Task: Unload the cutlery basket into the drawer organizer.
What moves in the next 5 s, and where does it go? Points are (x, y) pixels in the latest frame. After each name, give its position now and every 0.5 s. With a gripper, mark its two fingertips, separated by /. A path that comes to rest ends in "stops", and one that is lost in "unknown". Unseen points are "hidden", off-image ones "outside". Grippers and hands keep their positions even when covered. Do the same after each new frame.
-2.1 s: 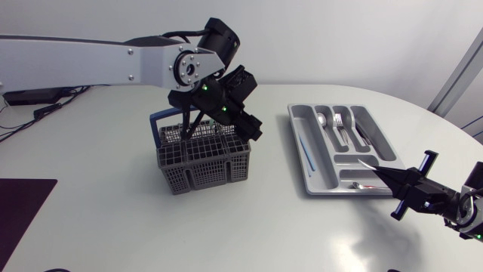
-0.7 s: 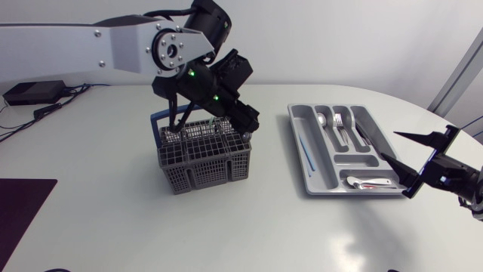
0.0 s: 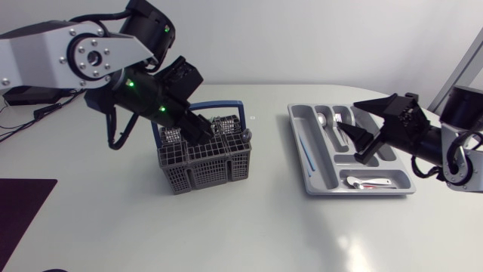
small metal spoon: (244, 147) (243, 147) (242, 148) (241, 148) (241, 148) (241, 142) (249, 125) (271, 106) (313, 128) (361, 160) (375, 178)
robot's left gripper: (197, 129)/(213, 143) (166, 160)/(178, 175) (160, 159)/(172, 174) (160, 161)/(171, 177) (156, 160)/(168, 176) (155, 162)/(167, 179) (156, 169)/(168, 186) stops
robot's right gripper: (336, 124)/(354, 106) (281, 127)/(293, 117) (256, 123)/(266, 121) (241, 135)/(252, 132) (238, 140)/(245, 139) (239, 132)/(240, 132) (249, 116)/(249, 116) (270, 88)/(270, 88) (333, 118)/(333, 118) (376, 158)/(376, 158) (375, 171)/(375, 171)

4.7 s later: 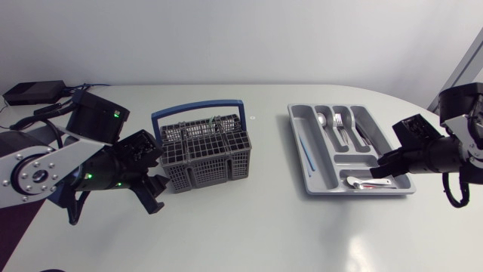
grey cutlery basket with blue handle: (204, 150) (204, 150) (204, 150) (204, 150) (204, 150) (203, 151) (206, 154) (210, 158) (213, 161) (211, 153) (211, 151)
small metal spoon: (380, 173) (372, 181) (373, 184) stops
mint green plastic spoon: (212, 133) (212, 133) (212, 133) (212, 133) (212, 133) (213, 137) (217, 142) (222, 147) (225, 151) (224, 153) (223, 154)
robot's left gripper: (157, 170)/(168, 187) (157, 171)/(168, 189) (153, 169)/(165, 187) (154, 184)/(160, 193) (171, 196)/(171, 197) (159, 174)/(160, 175) (158, 156)/(158, 156) (157, 143)/(158, 144) (159, 142)/(160, 142) (174, 118)/(175, 119) (144, 120)/(149, 124)
robot's right gripper: (378, 164)/(378, 164) (369, 173)/(370, 173) (353, 169)/(371, 162) (280, 120)/(283, 119) (237, 92)/(238, 92) (235, 106)/(235, 106) (222, 140)/(222, 140) (264, 122)/(264, 122) (254, 154)/(254, 154) (239, 166)/(239, 166) (258, 146)/(263, 143)

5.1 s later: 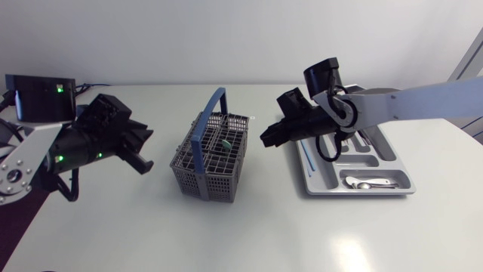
grey cutlery basket with blue handle: (211, 151) (208, 154) (206, 156) (205, 158) (203, 159) stops
mint green plastic spoon: (223, 154) (221, 156) (219, 158) (207, 163) (197, 167) (193, 166) (193, 166) (193, 166) (193, 166) (193, 164) (190, 153)
robot's left gripper: (148, 133)/(154, 139) (162, 165)/(163, 167) (171, 170)/(171, 170) (155, 154)/(155, 155) (159, 134)/(159, 135) (122, 112)/(133, 117) (145, 143)/(158, 151) (179, 156)/(193, 160) (189, 161)/(201, 163) (194, 162)/(197, 163) (186, 147)/(187, 147)
robot's right gripper: (261, 139)/(264, 137) (250, 111)/(251, 111) (245, 121)/(245, 121) (248, 146)/(248, 146) (250, 167)/(250, 167) (256, 147)/(262, 144) (246, 153)/(257, 145) (257, 158)/(269, 149) (263, 159)/(275, 151) (265, 164)/(277, 155) (267, 164)/(278, 155)

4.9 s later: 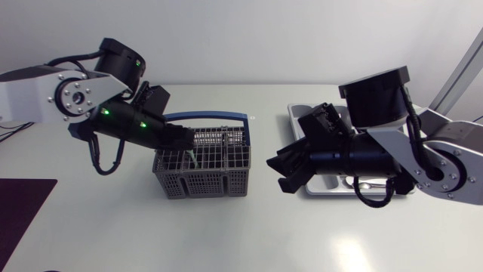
mint green plastic spoon: (192, 156) (178, 138) (185, 128) (211, 140) (240, 159) (257, 166) (268, 169) (278, 175) (283, 184) (281, 193) (283, 201)
robot's left gripper: (191, 153)/(191, 153) (172, 131)/(173, 131) (166, 120)/(167, 120) (203, 143)/(203, 143) (228, 169)/(228, 170) (245, 166)/(245, 167) (255, 169)/(255, 170) (265, 180)/(265, 181) (269, 192)/(269, 192) (267, 202)/(267, 203) (264, 210)/(264, 211)
robot's right gripper: (267, 164)/(278, 155) (267, 166)/(279, 157) (267, 167)/(278, 156) (285, 176)/(291, 162) (291, 164)/(288, 155) (292, 167)/(279, 156) (285, 170)/(272, 158) (278, 183)/(266, 171) (276, 194)/(265, 183) (276, 201)/(271, 196) (276, 211)/(275, 210)

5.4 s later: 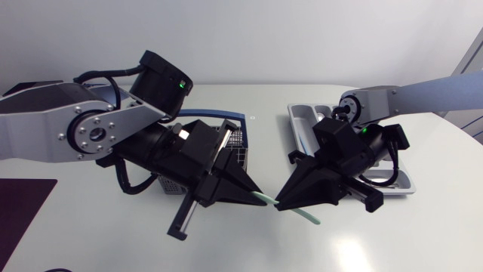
mint green plastic spoon: (285, 207) (291, 204) (297, 204) (315, 185) (336, 178) (357, 171) (364, 175) (370, 179) stops
robot's left gripper: (264, 210)/(263, 211) (271, 187)/(261, 226) (275, 181)/(263, 235) (274, 173)/(265, 227) (266, 160)/(261, 210) (265, 161)/(264, 206) (280, 150)/(284, 190) (272, 145)/(277, 182) (258, 143)/(264, 178) (248, 132)/(254, 168) (190, 101)/(205, 127)
robot's right gripper: (277, 210)/(276, 209) (285, 203)/(285, 203) (287, 208)/(287, 208) (303, 186)/(303, 186) (325, 178)/(325, 178) (351, 170)/(351, 170) (376, 168)/(376, 168) (367, 175)/(367, 175) (360, 186)/(361, 176) (369, 173)/(374, 153) (329, 130)/(339, 113)

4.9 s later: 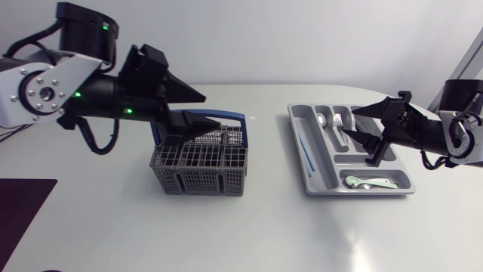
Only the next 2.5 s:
robot's left gripper: (207, 105)/(222, 134) (147, 114)/(151, 119) (120, 126)/(124, 129) (92, 125)/(104, 130) (73, 128)/(98, 136) (69, 153)/(96, 157)
robot's right gripper: (342, 132)/(352, 114) (285, 118)/(287, 115) (299, 100)/(299, 99) (364, 100)/(364, 100) (416, 116)/(416, 116) (413, 145)/(413, 145)

